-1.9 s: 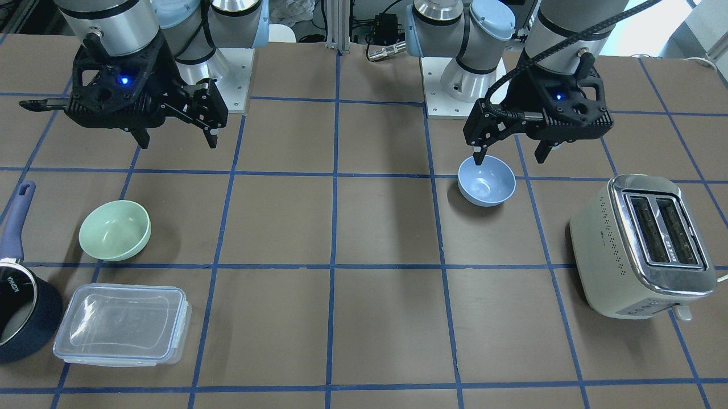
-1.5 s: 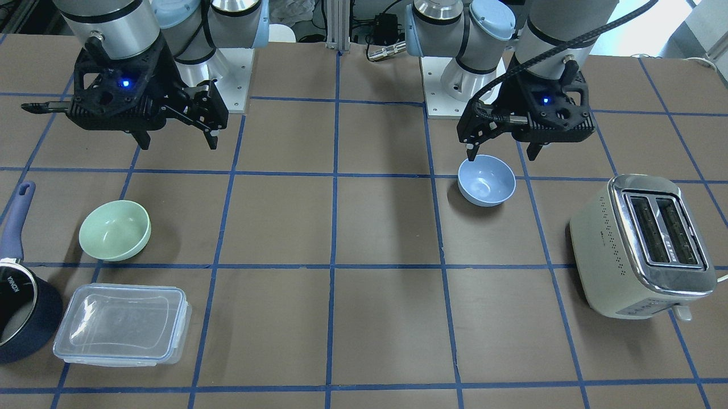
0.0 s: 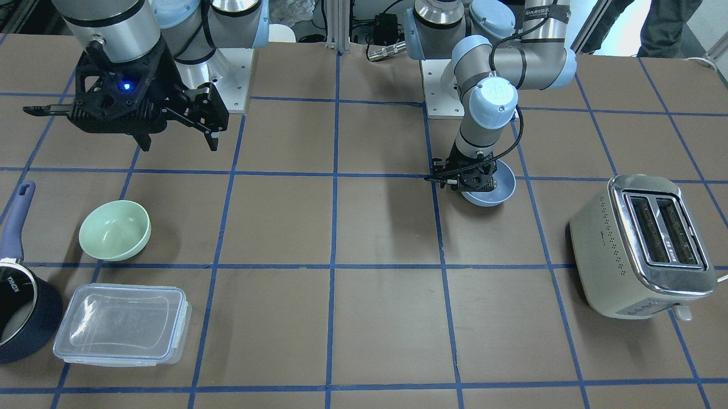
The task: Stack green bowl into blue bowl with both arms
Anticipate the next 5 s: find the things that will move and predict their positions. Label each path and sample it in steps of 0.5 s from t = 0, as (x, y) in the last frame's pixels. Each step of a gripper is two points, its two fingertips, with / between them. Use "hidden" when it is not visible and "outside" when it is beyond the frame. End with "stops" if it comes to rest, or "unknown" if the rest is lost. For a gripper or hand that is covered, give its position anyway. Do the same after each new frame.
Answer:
blue bowl: (486, 182) (457, 205) (429, 229) (401, 252) (376, 259) (351, 267) (337, 272) stops
robot's left gripper: (461, 197)/(431, 198) (450, 203)/(446, 203) (423, 225)/(421, 225) (364, 272)/(361, 272) (318, 291)/(315, 291) (322, 299)/(305, 303) (437, 265)/(386, 268) (516, 171)/(460, 168) (537, 137)/(479, 137) (542, 136)/(483, 136) (543, 132)/(485, 133)
robot's right gripper: (213, 146)/(151, 146) (212, 146)/(151, 146) (212, 146)/(151, 146) (212, 146)/(151, 147) (213, 147)/(152, 147) (212, 147)/(151, 147) (186, 155)/(125, 158) (140, 188)/(88, 190) (115, 211)/(69, 214) (114, 226)/(75, 229) (99, 230)/(92, 231)

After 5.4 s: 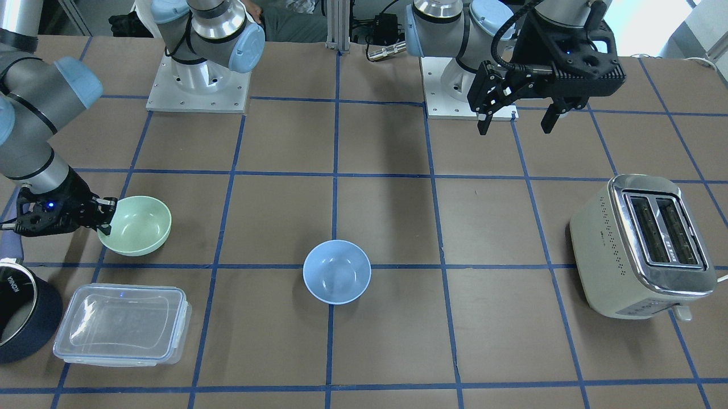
green bowl: (134, 226) (212, 238) (289, 249) (339, 259) (340, 264) (339, 267) stops
robot's right gripper: (110, 231)/(108, 232) (175, 232)/(173, 232) (267, 238)/(265, 237) (315, 255)/(313, 255) (310, 261)/(308, 260) (315, 262)/(296, 258) (297, 239)/(251, 231) (239, 173)/(184, 171) (205, 149)/(146, 150) (202, 138)/(143, 137) (199, 138)/(139, 136)

